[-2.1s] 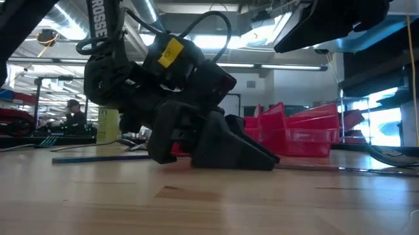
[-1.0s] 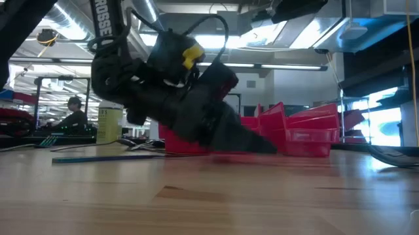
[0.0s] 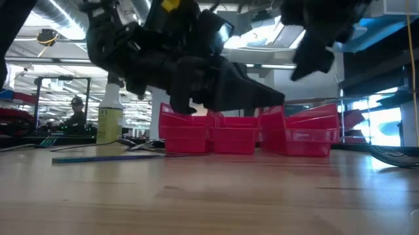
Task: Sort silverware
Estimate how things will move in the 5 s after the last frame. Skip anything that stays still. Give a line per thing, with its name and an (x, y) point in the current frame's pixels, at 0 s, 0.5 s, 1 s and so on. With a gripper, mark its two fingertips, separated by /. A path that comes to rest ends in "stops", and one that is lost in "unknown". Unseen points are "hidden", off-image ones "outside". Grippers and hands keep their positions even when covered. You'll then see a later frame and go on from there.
iridescent table knife: (332, 99) (344, 108) (353, 85) (355, 71) (355, 71) (355, 71) (355, 70) (354, 68) stops
robot's left gripper: (284, 99)/(283, 100) (280, 101)/(279, 104) (291, 79)/(291, 82) (296, 71)/(296, 74) (303, 59)/(303, 61) (302, 69)/(301, 72) (301, 70)/(300, 73) (301, 69)/(301, 72) (305, 42)/(306, 58) (304, 36)/(305, 56) (292, 16)/(299, 29)
robot's right gripper: (295, 54)/(293, 72) (285, 37)/(285, 65) (297, 51)/(293, 82) (304, 65)/(302, 92) (309, 61)/(307, 90) (317, 68)/(314, 89) (317, 73)/(316, 77) (320, 68)/(320, 68) (322, 64)/(322, 64) (308, 61)/(308, 61) (334, 72)/(334, 72)

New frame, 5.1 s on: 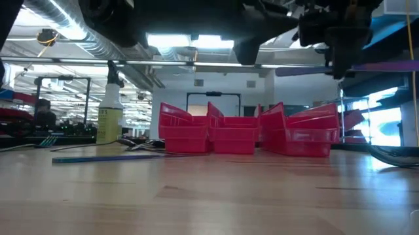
iridescent table knife: (351, 68) (354, 63) (349, 57) (344, 51) (341, 49) (340, 49) (340, 49) (339, 46) (337, 40) (331, 40) (302, 40)
robot's left gripper: (288, 12)/(297, 22) (285, 20)/(296, 19) (291, 40)/(299, 36) (298, 31)/(305, 29) (301, 41)/(302, 41) (300, 37)/(305, 37) (298, 42)/(303, 42) (298, 49)/(298, 49) (299, 52)/(299, 52) (299, 52)/(299, 52) (282, 41)/(282, 41)
robot's right gripper: (339, 71)/(339, 71) (344, 66)/(344, 66) (332, 53)/(332, 53) (323, 52)/(323, 52) (323, 52)/(323, 52) (322, 52)/(322, 52) (322, 52)/(322, 52) (322, 52)/(322, 52) (321, 50)/(321, 50) (313, 27)/(309, 30) outside

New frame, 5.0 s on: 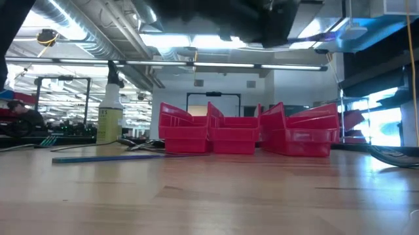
iridescent table knife: (302, 40) (278, 39) hidden (287, 108) (289, 112) hidden hidden hidden hidden hidden hidden
iridescent curved utensil: (401, 161) (401, 161) (401, 161) (401, 161) (401, 161) (401, 161) (401, 161) (401, 161) (401, 161) (401, 161) (392, 161)
robot's left gripper: (282, 41)/(282, 41) (282, 36)/(282, 36) (283, 74)/(283, 74) (285, 94)/(285, 94) (283, 96)/(288, 92) (305, 50)/(317, 43) (313, 34)/(329, 25) outside outside outside (342, 27)/(342, 27)
robot's right gripper: outside outside outside outside outside outside (357, 60)/(346, 61) (358, 104)/(355, 107) (382, 116)/(381, 116) (388, 149)/(388, 149) (386, 160)/(386, 160)

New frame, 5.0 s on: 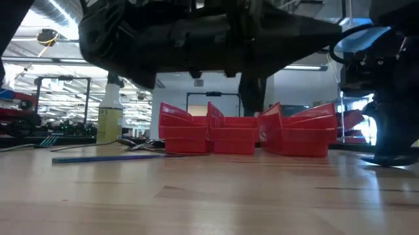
iridescent curved utensil: (392, 161) (368, 158) (361, 158) (365, 159) (354, 157) (344, 156) (342, 161) (341, 160) (337, 158) (330, 152) (312, 149)
iridescent fork: (405, 159) (403, 159) (403, 159) (403, 161) (390, 158) (379, 157) (376, 161) (376, 160) (371, 158) (365, 157) (361, 156)
robot's left gripper: (342, 27)/(342, 27) (298, 30)/(298, 30) (292, 40)/(292, 40) (292, 44)/(292, 44) (292, 44)/(292, 44) (292, 44)/(292, 44) (292, 44)/(292, 44) (291, 47)/(291, 47) (291, 48)/(291, 48) (290, 54)/(290, 54) (285, 78)/(289, 65)
robot's right gripper: (386, 160)/(386, 160) (367, 157)/(367, 157) (397, 167)/(397, 167) (396, 164)/(396, 164) (381, 163)/(381, 163) (337, 147)/(337, 147) (316, 120)/(316, 120) (334, 128)/(334, 128) (337, 150)/(337, 150) (365, 151)/(365, 151) (364, 154)/(364, 154)

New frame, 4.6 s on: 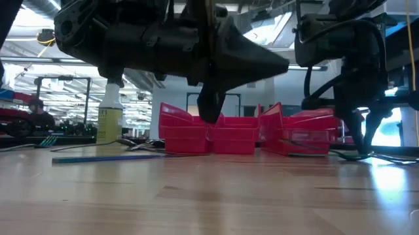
iridescent curved utensil: (329, 151) (308, 149) (302, 147) (291, 153) (289, 146) (289, 139) stops
iridescent fork: (364, 157) (360, 156) (358, 156) (352, 156) (349, 156) (348, 156) stops
robot's left gripper: (288, 66)/(288, 66) (283, 83)/(289, 64) (266, 96)/(281, 71) (266, 92)/(280, 64) (271, 90)/(283, 60) (281, 88)/(290, 51) (271, 109)/(283, 77) (259, 140)/(275, 108) (259, 143)/(277, 108) (259, 144)/(276, 110) (264, 134)/(272, 119)
robot's right gripper: (366, 151)/(366, 151) (363, 154)/(363, 154) (354, 153)/(354, 153) (341, 151)/(341, 151) (338, 164)/(338, 164) (333, 164)/(333, 164) (333, 164)/(333, 164) (332, 164)/(332, 164) (331, 164)/(331, 164) (337, 166)/(337, 166) (336, 166)/(336, 166)

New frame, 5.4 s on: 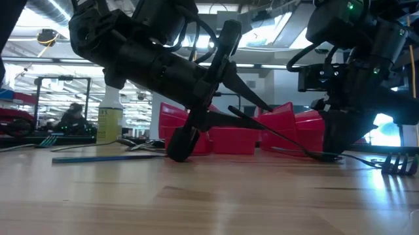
robot's left gripper: (263, 134)/(270, 120) (261, 134)/(268, 122) (258, 137)/(264, 126) (255, 142)/(261, 130) (256, 143)/(264, 131) (260, 137)/(261, 135) (259, 136)/(261, 132) (254, 144)/(265, 126) (255, 145)/(266, 127) (259, 137)/(261, 134) (260, 135)/(260, 134)

